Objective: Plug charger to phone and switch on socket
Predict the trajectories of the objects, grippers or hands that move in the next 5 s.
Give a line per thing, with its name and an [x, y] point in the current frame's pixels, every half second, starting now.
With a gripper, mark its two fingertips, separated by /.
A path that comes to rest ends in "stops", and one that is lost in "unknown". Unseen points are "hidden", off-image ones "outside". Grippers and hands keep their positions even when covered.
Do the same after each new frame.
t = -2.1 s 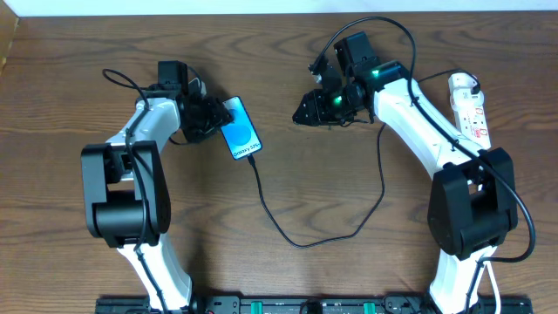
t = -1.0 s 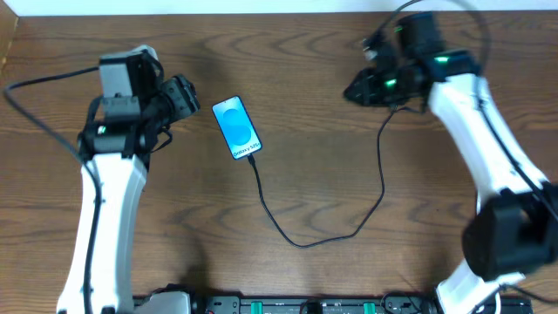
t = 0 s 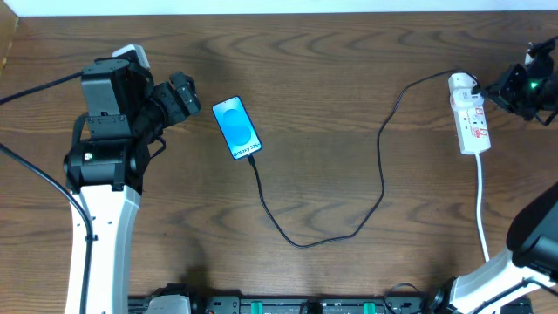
robot's right gripper: [485, 88]/[485, 88] [493, 98]/[493, 98] [486, 103]/[486, 103] [488, 100]/[488, 100] [484, 105]/[484, 105] [482, 106]/[482, 106] [478, 109]/[478, 109] [493, 111]/[493, 111] [480, 84]/[485, 86] [356, 120]/[400, 104] [360, 106]/[406, 86]

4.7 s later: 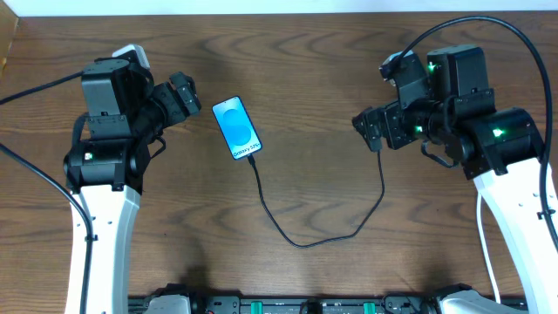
robot's left gripper: [152, 92]/[195, 78] [152, 92]/[195, 78] [152, 92]/[195, 78] [152, 92]/[195, 78] [152, 92]/[195, 78] [152, 92]/[195, 78] [153, 97]/[196, 83] [149, 97]/[195, 88] [148, 124]/[195, 121] [156, 162]/[203, 164] [155, 175]/[201, 177]
robot's right gripper: [355, 122]/[398, 103] [367, 84]/[417, 63] [412, 107]/[469, 96] [420, 162]/[474, 156] [411, 177]/[462, 171] stops

